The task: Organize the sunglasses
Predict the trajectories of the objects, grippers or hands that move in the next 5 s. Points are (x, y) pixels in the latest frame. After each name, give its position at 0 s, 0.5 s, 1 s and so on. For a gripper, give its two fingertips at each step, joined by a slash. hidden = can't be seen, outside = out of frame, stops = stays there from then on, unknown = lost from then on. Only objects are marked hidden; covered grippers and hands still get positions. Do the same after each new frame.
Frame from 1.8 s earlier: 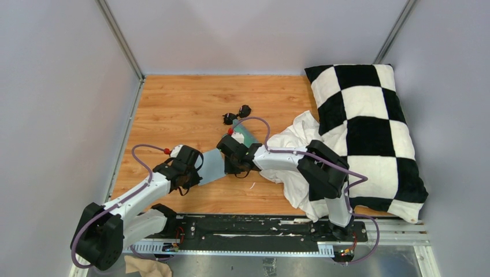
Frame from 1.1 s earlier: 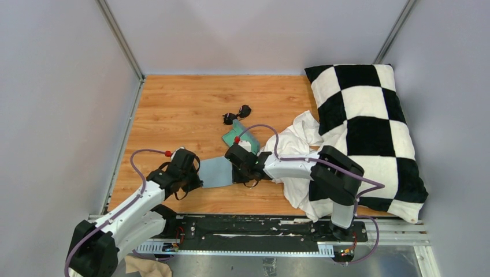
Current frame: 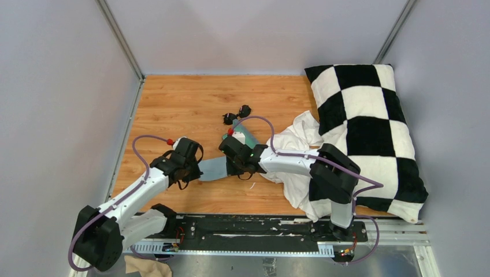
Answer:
robot's left gripper: (199, 175)/(199, 175) (198, 171)/(198, 171) (201, 181)/(201, 181) (201, 181)/(201, 181) (201, 176)/(201, 176) (201, 170)/(201, 170) (200, 169)/(200, 169) (195, 166)/(203, 162) (198, 170)/(202, 167) stops
robot's right gripper: (229, 172)/(229, 172) (230, 166)/(230, 166) (233, 171)/(233, 171) (232, 172)/(232, 172) (230, 165)/(230, 165) (229, 161)/(229, 161) (230, 160)/(230, 160) (227, 159)/(233, 158) (232, 160)/(232, 160) (230, 164)/(230, 164) (235, 161)/(235, 161)

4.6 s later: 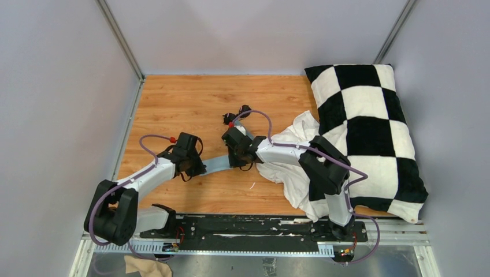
robot's left gripper: (203, 171)/(205, 170) (201, 159)/(207, 157) (215, 141)/(225, 140) (220, 136)/(229, 135) (216, 152)/(224, 151) (207, 156)/(217, 154) (187, 169)/(201, 165) (193, 175)/(202, 171) (202, 167)/(205, 165) (202, 172)/(202, 172) (197, 177)/(202, 174)
robot's right gripper: (231, 165)/(231, 165) (237, 153)/(237, 153) (263, 146)/(267, 146) (276, 134)/(282, 135) (275, 136)/(281, 136) (270, 142)/(277, 143) (246, 164)/(252, 164) (243, 166)/(249, 166) (243, 166)/(249, 166) (234, 171)/(243, 170) (227, 172)/(234, 172)

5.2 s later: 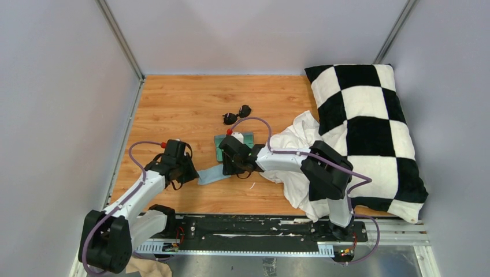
robot's left gripper: (193, 177)/(198, 175) (195, 179)/(200, 177) (196, 180)/(200, 178) (195, 180)/(202, 176) (200, 177)/(204, 175) (202, 175)/(204, 174) (194, 180)/(201, 176) (200, 178)/(205, 175) (204, 175)/(206, 173) (207, 173)/(207, 173) (208, 173)/(208, 173)
robot's right gripper: (224, 173)/(230, 172) (227, 173)/(228, 173) (231, 174)/(231, 174) (229, 174)/(236, 173) (234, 174)/(241, 173) (232, 173)/(239, 172) (229, 173)/(236, 172) (230, 173)/(233, 173) (230, 173)/(233, 173) (230, 173)/(230, 173) (231, 166)/(231, 166)

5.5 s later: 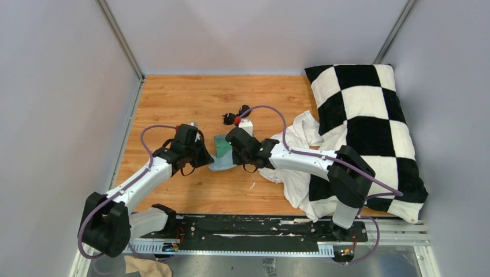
light blue cleaning cloth: (224, 161) (233, 153) stops
robot's left gripper: (214, 160)/(214, 160) (221, 152)/(221, 152) (224, 151)/(224, 151) (223, 151)/(223, 151) (219, 155)/(223, 154) (219, 153)/(223, 152) (227, 152)/(227, 152) (227, 156)/(229, 155) (214, 154)/(221, 153) (213, 158)/(218, 157) (216, 155)/(216, 155)
robot's right gripper: (235, 157)/(235, 157) (245, 148)/(245, 148) (250, 149)/(250, 149) (250, 149)/(250, 149) (249, 150)/(249, 150) (247, 151)/(253, 150) (251, 146)/(252, 146) (254, 146)/(255, 146) (258, 147)/(259, 147) stops

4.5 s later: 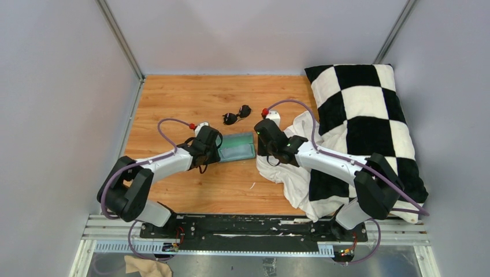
light blue cleaning cloth: (236, 152) (234, 152) (216, 155) (208, 158) stops
green glasses case: (235, 147) (234, 147) (213, 150) (206, 153) stops
black sunglasses: (237, 115) (237, 115) (237, 115) (237, 115) (237, 115) (237, 115) (236, 115) (235, 115) (240, 118) (252, 125) (260, 128)
robot's left gripper: (213, 158)/(218, 157) (216, 155)/(216, 155) (195, 161)/(195, 161) (187, 167)/(193, 164) (183, 158)/(191, 154) (181, 156)/(189, 153) (182, 160)/(190, 156) (182, 160)/(190, 157) stops
robot's right gripper: (259, 147)/(260, 147) (259, 147)/(261, 147) (261, 146)/(262, 146) (254, 139)/(264, 140) (248, 122)/(255, 126) (238, 114)/(245, 118) (238, 115)/(244, 119) (238, 115)/(243, 118) (242, 116)/(246, 119) (259, 127)/(265, 128) (264, 128)/(269, 130)

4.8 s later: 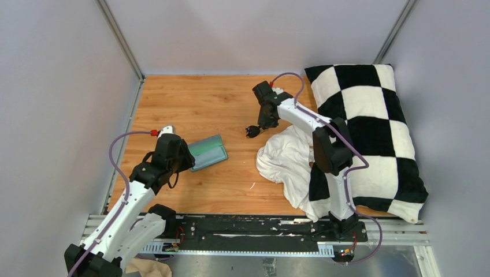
black sunglasses: (260, 128) (260, 129) (260, 129) (259, 128) (257, 125) (255, 121) (253, 120) (251, 118) (251, 118) (252, 121) (254, 124)
robot's right gripper: (263, 125)/(269, 126) (259, 129)/(266, 132) (261, 130)/(267, 134) (262, 128)/(266, 132) (260, 124)/(263, 127) (255, 118)/(258, 120) (255, 118)/(259, 119) (257, 121)/(264, 126) (250, 113)/(255, 119) (249, 117)/(250, 117) (253, 121)/(253, 121)

